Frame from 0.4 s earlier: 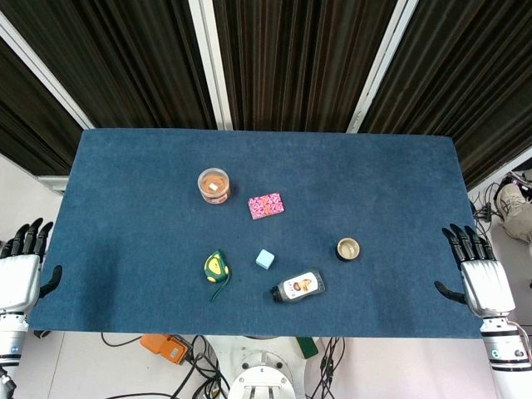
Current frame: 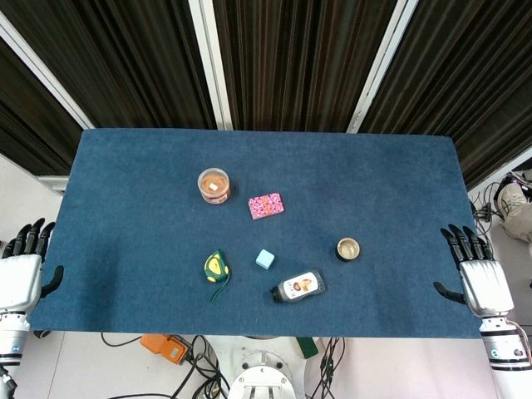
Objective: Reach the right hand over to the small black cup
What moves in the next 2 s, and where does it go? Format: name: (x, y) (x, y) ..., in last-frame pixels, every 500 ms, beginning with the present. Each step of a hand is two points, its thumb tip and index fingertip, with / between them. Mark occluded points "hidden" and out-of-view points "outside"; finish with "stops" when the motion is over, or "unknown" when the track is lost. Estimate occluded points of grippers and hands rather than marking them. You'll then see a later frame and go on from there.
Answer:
right robot hand: (435, 283)/(441, 229) (402, 284)/(396, 232) (370, 264)/(358, 218) (352, 264)/(337, 223) (344, 264)/(334, 236)

